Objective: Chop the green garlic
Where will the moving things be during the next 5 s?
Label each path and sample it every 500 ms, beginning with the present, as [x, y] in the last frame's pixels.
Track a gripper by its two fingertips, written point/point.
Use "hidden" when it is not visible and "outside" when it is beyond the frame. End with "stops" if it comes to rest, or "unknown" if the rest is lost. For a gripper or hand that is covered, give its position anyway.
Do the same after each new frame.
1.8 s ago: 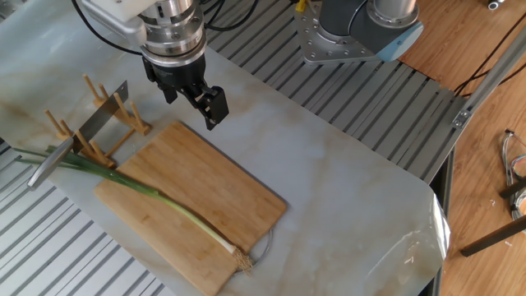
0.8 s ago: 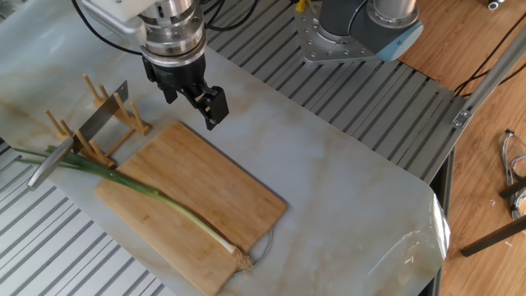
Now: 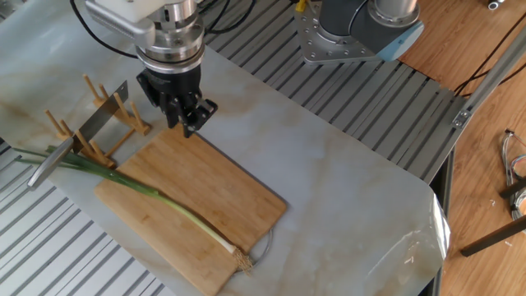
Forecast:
gripper: [189, 131]/[177, 125] [179, 132]/[178, 131] [172, 132]/[172, 132] [159, 131]/[159, 130] [157, 124]/[156, 124] [166, 111]/[166, 111] [161, 100]/[160, 100] [161, 97]/[160, 96] [163, 105]/[162, 104] [161, 106]/[160, 105] [135, 110]/[124, 103]

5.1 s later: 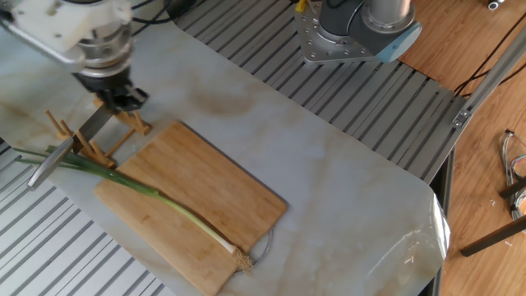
gripper: [123, 110]/[113, 104] [101, 111]/[91, 106] [96, 114]/[87, 109] [97, 112]/[87, 107] [107, 105]/[96, 99] [101, 110]/[91, 104] [98, 114]/[88, 107] [99, 115]/[89, 109] [101, 117]/[91, 111] stops

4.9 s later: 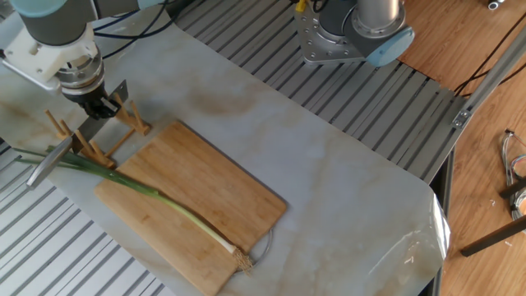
steel cleaver: [84, 132] [84, 132] [85, 132] [84, 132] [84, 132] [84, 132] [84, 132] [83, 129] [80, 125] [77, 120] [76, 109]
gripper: [101, 118]/[92, 112] [104, 119]/[97, 115] [103, 120]/[96, 116] [101, 121]/[95, 118] [100, 123]/[94, 119] [99, 124]/[93, 120] [97, 123]/[94, 122] [96, 121]/[96, 121] [94, 117]/[93, 116] [92, 111]/[91, 111] [90, 102]/[89, 101]

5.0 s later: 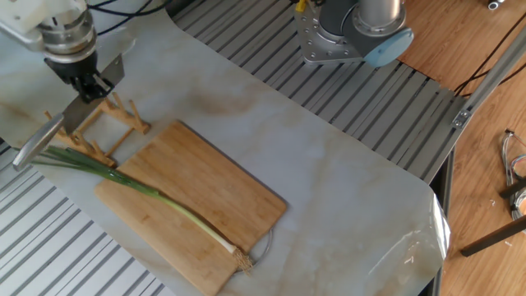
steel cleaver: [76, 109] [90, 110] [111, 121] [129, 132] [130, 136] [140, 150] [152, 166] [153, 168] [151, 165] [155, 170] [169, 188]
gripper: [90, 100]/[89, 100] [106, 99]/[105, 98] [131, 112]/[130, 112] [145, 124]/[144, 124] [144, 126]/[144, 126] [151, 136]/[151, 136] [169, 153]/[168, 152] [172, 162]/[172, 161] [166, 150]/[166, 150] [168, 153]/[168, 152] [187, 170]/[186, 169]

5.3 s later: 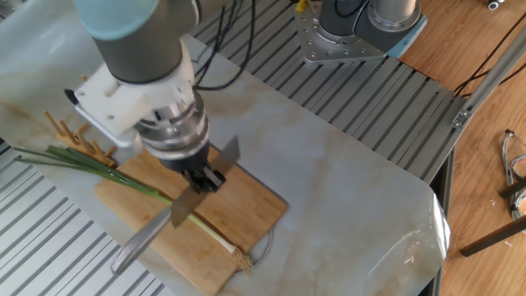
steel cleaver: [182, 204] [185, 210] [183, 214] [192, 225] [202, 239] [206, 246] [206, 252] [206, 257] stops
gripper: [199, 185]/[199, 185] [204, 194]/[203, 194] [203, 196]/[202, 195] [211, 214]/[210, 214] [222, 231]/[222, 230] [223, 233]/[223, 233] [223, 240]/[223, 239] [223, 244]/[223, 244] stops

